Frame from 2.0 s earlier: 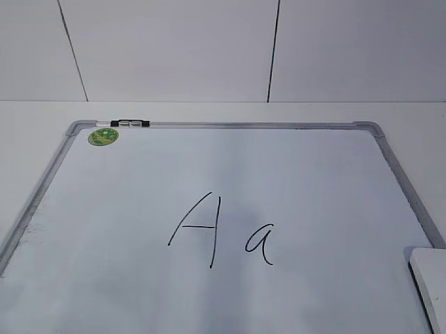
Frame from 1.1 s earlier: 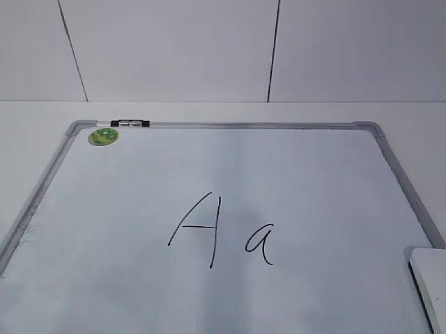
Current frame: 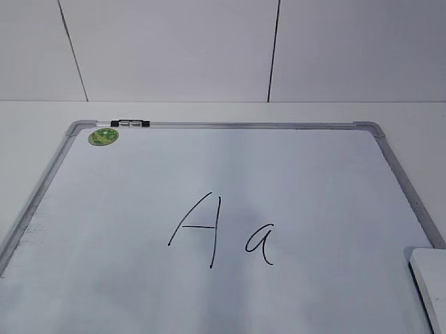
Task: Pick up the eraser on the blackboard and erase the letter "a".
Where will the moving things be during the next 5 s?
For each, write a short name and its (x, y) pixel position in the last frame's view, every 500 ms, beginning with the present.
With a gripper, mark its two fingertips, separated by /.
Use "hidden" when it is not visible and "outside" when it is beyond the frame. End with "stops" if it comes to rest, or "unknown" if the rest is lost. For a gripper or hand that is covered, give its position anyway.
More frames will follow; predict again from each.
right gripper: outside outside outside outside (445, 282)/(445, 278) (441, 302)/(445, 298) (439, 313)/(445, 309) (432, 316)/(445, 312) (425, 313)/(445, 309) stops

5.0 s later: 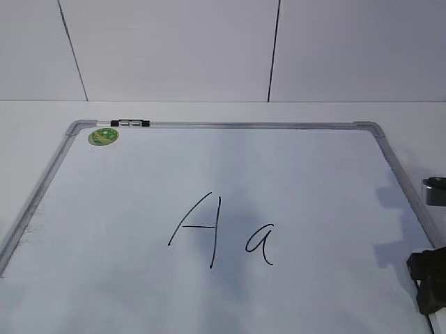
white board eraser: (442, 295) (442, 295) (444, 290) (445, 282) (439, 274) (429, 278) (432, 281) stops
left gripper: outside outside outside outside outside outside outside (18, 207)/(0, 210) (29, 204)/(11, 207) (38, 207)/(20, 209) (39, 204)/(20, 207)
right gripper: (423, 314)/(445, 310) (423, 314)/(445, 310) (427, 306)/(445, 302) (430, 296)/(445, 292) (418, 285)/(445, 280) (406, 288)/(445, 280) (411, 290)/(445, 282) stops

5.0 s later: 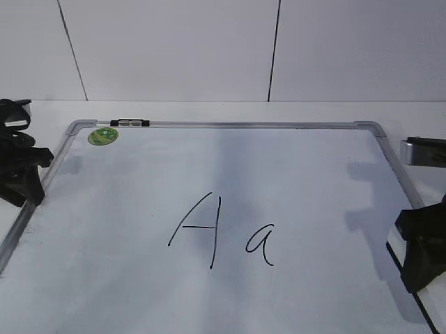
white board eraser: (431, 282) (431, 282) (431, 282) (431, 282) (431, 282) (414, 268) (376, 235) (336, 235) (310, 247) (303, 243) (299, 244)
left gripper: (39, 204)/(20, 207) (34, 202)/(16, 204) (30, 202)/(12, 204) (33, 206)/(16, 208) stops
right gripper: (410, 292)/(445, 284) (411, 293)/(445, 284) (411, 294)/(445, 285) (411, 294)/(445, 285) (411, 294)/(445, 285) (392, 278)/(431, 268) (349, 244)/(398, 228) (309, 244)/(358, 226) (285, 255)/(332, 237) (278, 250)/(324, 233) (274, 252)/(320, 234)

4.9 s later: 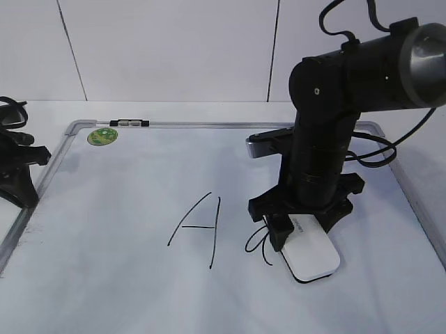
white board eraser: (302, 243) (289, 249) (268, 257) (264, 259) (284, 242) (293, 233) (277, 252) (273, 255) (267, 246) (273, 230) (299, 204)
right gripper: (277, 250)/(323, 233) (265, 257)/(310, 237) (243, 266)/(289, 244) (239, 268)/(284, 244) (260, 250)/(306, 230) (270, 242)/(316, 224) (251, 261)/(297, 239) (248, 266)/(294, 242) (243, 256)/(288, 233) (249, 240)/(294, 219) (275, 213)/(320, 196)

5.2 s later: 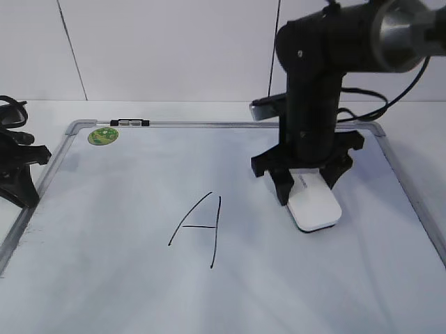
white board eraser: (307, 196) (334, 123) (415, 128) (445, 155) (420, 193) (412, 195) (406, 197) (406, 203) (405, 204) (404, 205) (402, 206)
right gripper: (283, 205)/(329, 189) (304, 130)/(362, 115) (384, 135)/(445, 118) (419, 160)/(445, 152) (392, 201)/(445, 188) (386, 201)/(439, 193) (380, 203)/(433, 199) (379, 209)/(432, 205) (380, 210)/(432, 206) (379, 212)/(431, 207) (375, 207)/(428, 206)

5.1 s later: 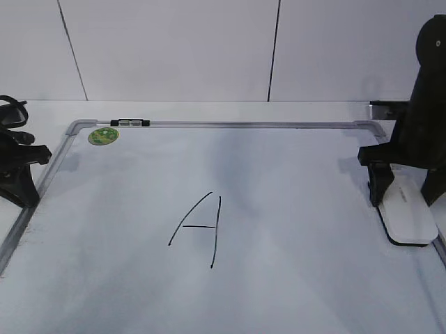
left gripper: (35, 205)/(24, 207) (34, 205)/(23, 207) (28, 192)/(11, 195) outside outside outside outside outside outside outside outside
right gripper: (375, 206)/(428, 205) (373, 182)/(425, 182) (371, 173)/(422, 174) (392, 129)/(430, 129) (427, 61)/(445, 61) outside outside outside outside outside outside

